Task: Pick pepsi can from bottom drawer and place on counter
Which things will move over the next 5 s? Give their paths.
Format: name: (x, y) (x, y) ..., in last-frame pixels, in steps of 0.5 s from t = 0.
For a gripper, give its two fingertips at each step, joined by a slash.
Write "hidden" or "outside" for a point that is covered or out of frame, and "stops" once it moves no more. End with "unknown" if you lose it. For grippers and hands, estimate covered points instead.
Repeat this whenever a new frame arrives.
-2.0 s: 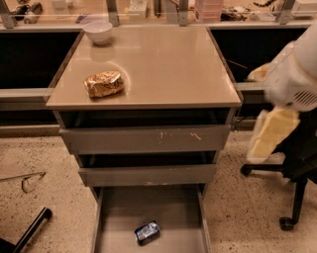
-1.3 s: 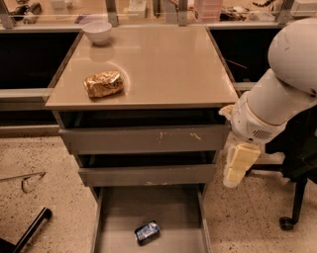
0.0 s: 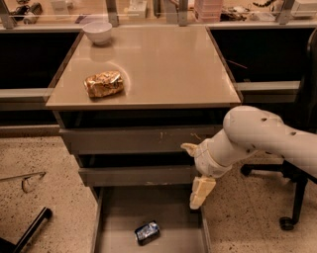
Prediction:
robot gripper: (181, 146)/(193, 208) (165, 169)/(181, 226) (160, 180)/(177, 234) (159, 187)/(173, 241) (160, 198)/(167, 251) (158, 199)/(166, 251) (154, 201)/(162, 250) (151, 204)/(159, 251) (148, 207)/(155, 251) (147, 211)/(153, 251) (147, 212)/(153, 251)

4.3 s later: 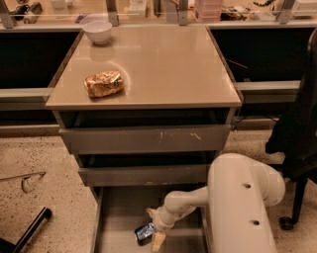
blue Pepsi can: (147, 233) (147, 233) (147, 233) (145, 234) (144, 235) (143, 234) (146, 229) (157, 212) (170, 205) (167, 216) (166, 211)
robot gripper: (147, 210)/(153, 251) (147, 212)/(153, 251) (147, 212)/(152, 251) (145, 217)/(149, 249) (144, 221)/(145, 246) (144, 223)/(144, 242) (146, 218)/(147, 237) (158, 202)/(158, 222) (171, 194)/(170, 215) (168, 205)/(168, 227) (168, 200)/(167, 223)

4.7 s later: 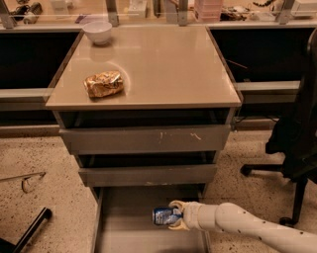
blue Pepsi can: (167, 216) (166, 209) (159, 197) (154, 187) (150, 171) (144, 149) (139, 131) (145, 104) (153, 80) (158, 68) (161, 70)
robot gripper: (169, 205)/(168, 227) (167, 197)/(166, 221) (161, 184)/(160, 209) (157, 173)/(155, 199) (153, 156)/(151, 184) (147, 133)/(146, 162) (143, 115)/(143, 145) (151, 86)/(149, 118) (159, 63)/(154, 94) (166, 53)/(158, 81) (168, 56)/(161, 82)

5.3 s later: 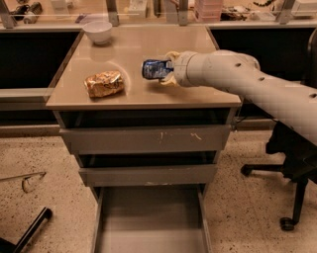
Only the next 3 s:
blue Pepsi can: (158, 70) (161, 69) (165, 76) stops
robot gripper: (166, 55)/(160, 83) (170, 54)/(163, 82) (173, 61)/(167, 88) (176, 64)/(168, 89) stops

